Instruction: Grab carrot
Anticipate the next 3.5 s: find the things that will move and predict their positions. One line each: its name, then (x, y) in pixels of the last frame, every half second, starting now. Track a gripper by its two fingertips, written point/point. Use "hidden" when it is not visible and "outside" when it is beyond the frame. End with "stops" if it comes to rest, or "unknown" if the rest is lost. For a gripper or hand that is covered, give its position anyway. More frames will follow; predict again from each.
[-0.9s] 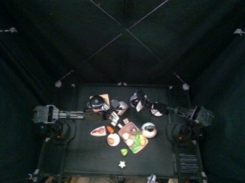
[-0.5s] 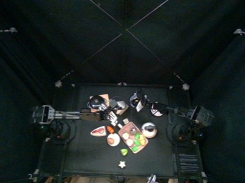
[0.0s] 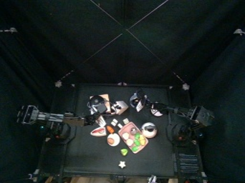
toy knife: (110, 113) (106, 120) (106, 126) (105, 132) stops
robot's left gripper: (107, 113)/(110, 118) (102, 120)/(103, 125) (100, 124)/(99, 130) (100, 128)/(98, 133) stops
robot's right gripper: (130, 103)/(132, 101) (130, 111)/(132, 108) (133, 127)/(135, 124) (137, 145)/(140, 143) (139, 142)/(144, 138) (139, 143)/(145, 138) (139, 144)/(145, 139) (138, 144)/(143, 139)

